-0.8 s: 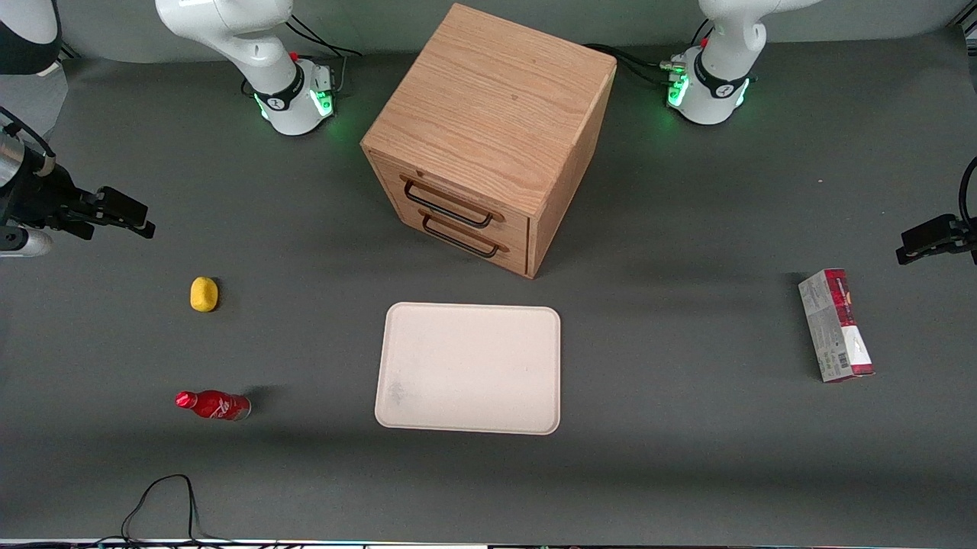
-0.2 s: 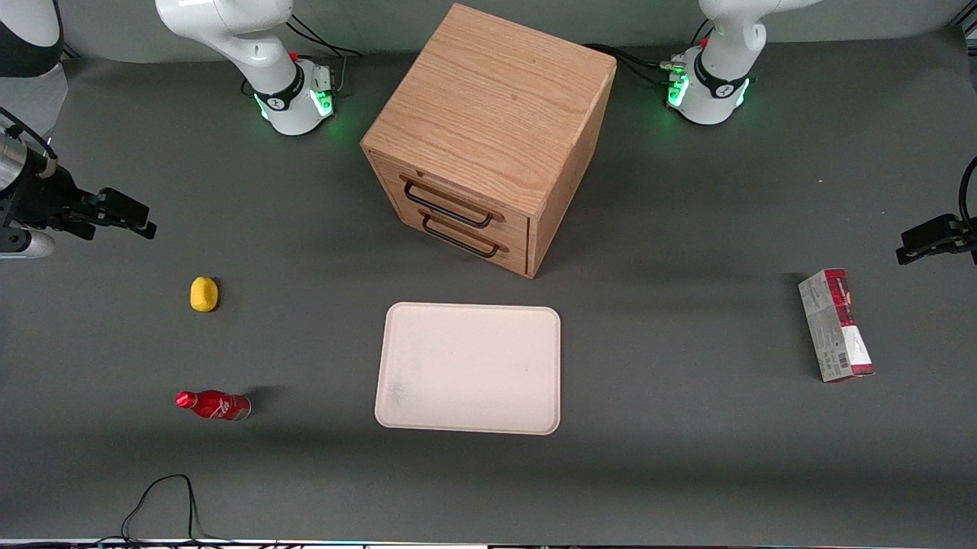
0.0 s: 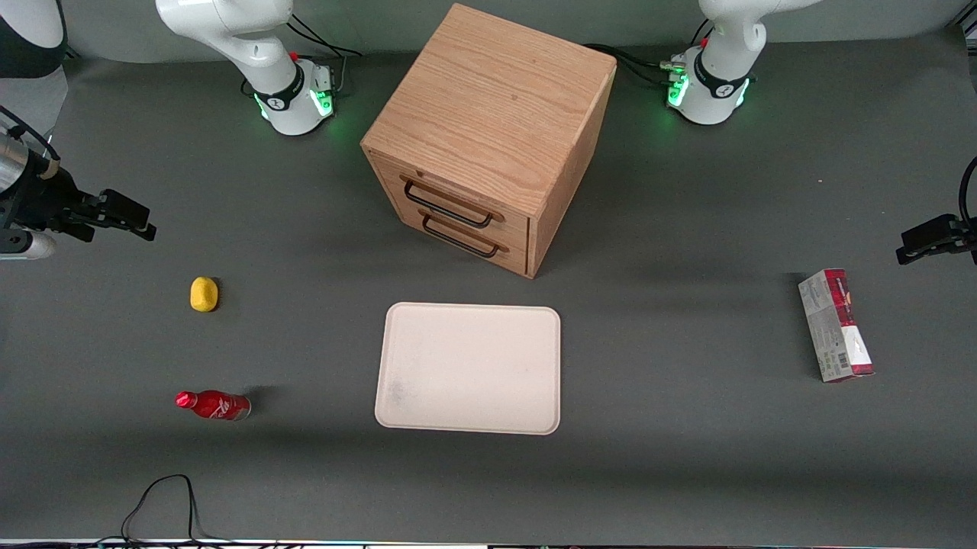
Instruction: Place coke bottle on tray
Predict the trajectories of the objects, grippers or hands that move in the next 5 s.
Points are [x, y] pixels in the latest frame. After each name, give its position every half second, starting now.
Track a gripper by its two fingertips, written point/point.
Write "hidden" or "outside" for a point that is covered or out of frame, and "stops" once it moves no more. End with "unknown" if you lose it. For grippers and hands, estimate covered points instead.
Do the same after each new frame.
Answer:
red coke bottle: [217, 406] [217, 406] [217, 406] [217, 406] [217, 406] [217, 404] [220, 373] [262, 365] [342, 379] [404, 390] [406, 392]
gripper: [93, 238]/[150, 237] [77, 337]/[132, 337] [146, 398]/[194, 396] [169, 404]/[215, 401] [192, 405]/[212, 404] [192, 404]/[211, 403] [158, 370]/[182, 369] [264, 344]/[289, 345] [363, 379]/[383, 382] [380, 386]/[400, 387] [377, 391]/[411, 392]

